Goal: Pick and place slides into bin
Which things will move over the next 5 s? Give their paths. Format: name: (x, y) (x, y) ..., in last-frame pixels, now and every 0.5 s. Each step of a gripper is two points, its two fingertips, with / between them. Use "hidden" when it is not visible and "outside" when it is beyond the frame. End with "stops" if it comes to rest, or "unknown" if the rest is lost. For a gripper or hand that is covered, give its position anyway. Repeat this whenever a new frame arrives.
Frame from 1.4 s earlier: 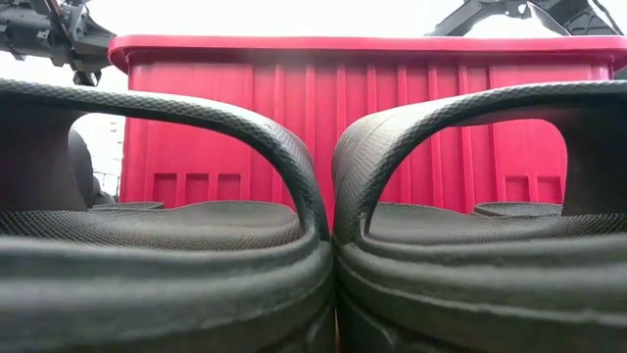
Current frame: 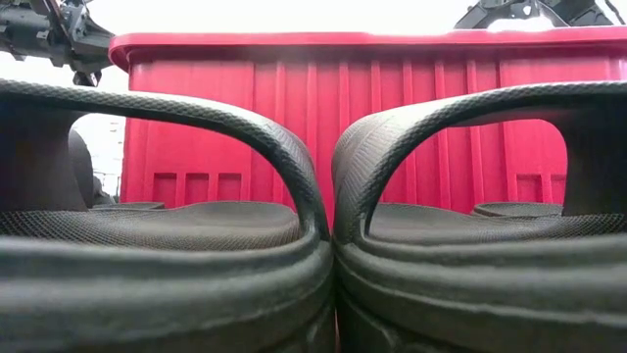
robot's left gripper: (143, 53)/(142, 50) (143, 53)/(142, 50) (143, 53)/(142, 50) (143, 54)/(142, 52) (143, 52)/(142, 49) (143, 54)/(142, 52) (143, 54)/(142, 51) (144, 43)/(143, 39) outside outside outside
robot's right gripper: (428, 200)/(428, 200) (430, 199)/(428, 203) (427, 197)/(424, 204) (417, 173)/(413, 178) (363, 67)/(362, 68) (354, 42)/(354, 42) (343, 26)/(343, 26) (355, 29)/(355, 29) (383, 21)/(383, 21) (400, 19)/(400, 19) (418, 21)/(418, 21)

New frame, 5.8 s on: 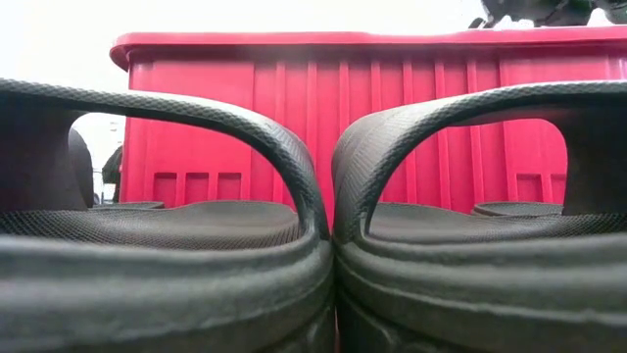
robot's right gripper: outside outside (455, 18)/(455, 18) outside outside outside outside outside outside outside outside

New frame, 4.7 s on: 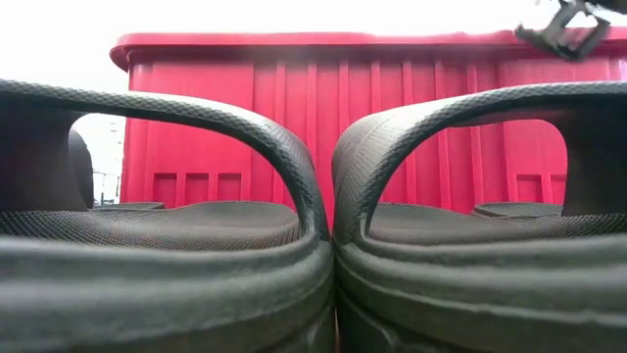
black slide sandal: (558, 209) (560, 209) (571, 197) (577, 121) (568, 31) hidden (388, 20) hidden hidden hidden hidden
robot's right gripper: outside outside outside outside outside outside outside (365, 59)/(365, 59) (347, 105)/(347, 106) (363, 156)/(363, 156) (356, 168)/(356, 168)

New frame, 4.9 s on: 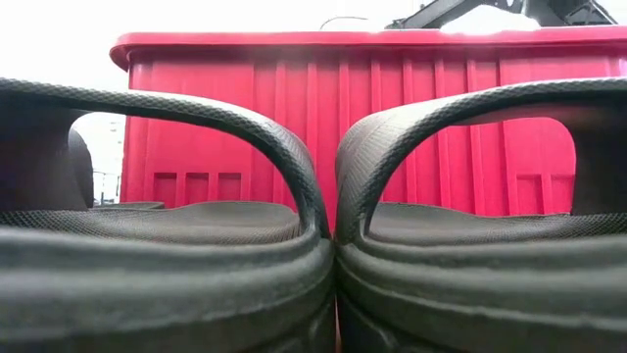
robot's right gripper: (352, 164)/(352, 164) (371, 179)/(371, 179) (384, 179)/(384, 179) (380, 185)/(375, 192) (370, 167)/(364, 175) (337, 39)/(337, 43) outside outside outside outside outside

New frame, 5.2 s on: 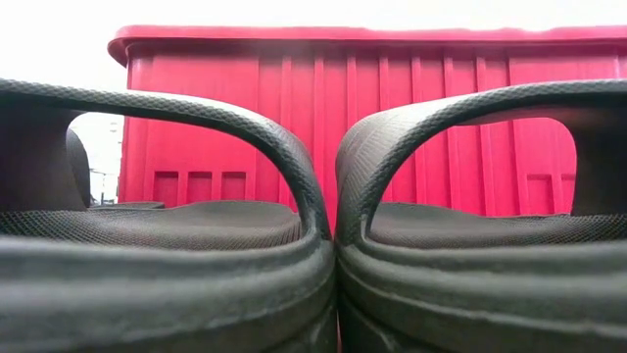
black slide sandal: (487, 225) (487, 225) (487, 225) (487, 225) (487, 226) (487, 228) (488, 231) (478, 103) hidden hidden hidden
robot's right gripper: outside outside outside (464, 52)/(442, 122) (542, 83)/(495, 152) (535, 132)/(498, 195) (519, 163)/(516, 168) outside outside outside outside

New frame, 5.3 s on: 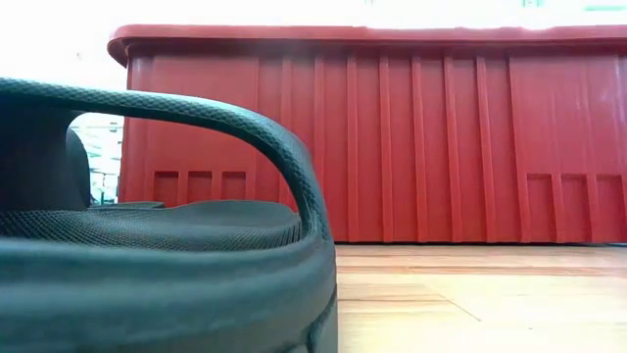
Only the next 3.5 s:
robot's right gripper: outside (306, 36)/(306, 37) (297, 105)/(296, 105) (288, 154)/(288, 155) (292, 177)/(292, 177) (298, 178)/(297, 180) (300, 179)/(298, 184) (274, 113)/(274, 117)

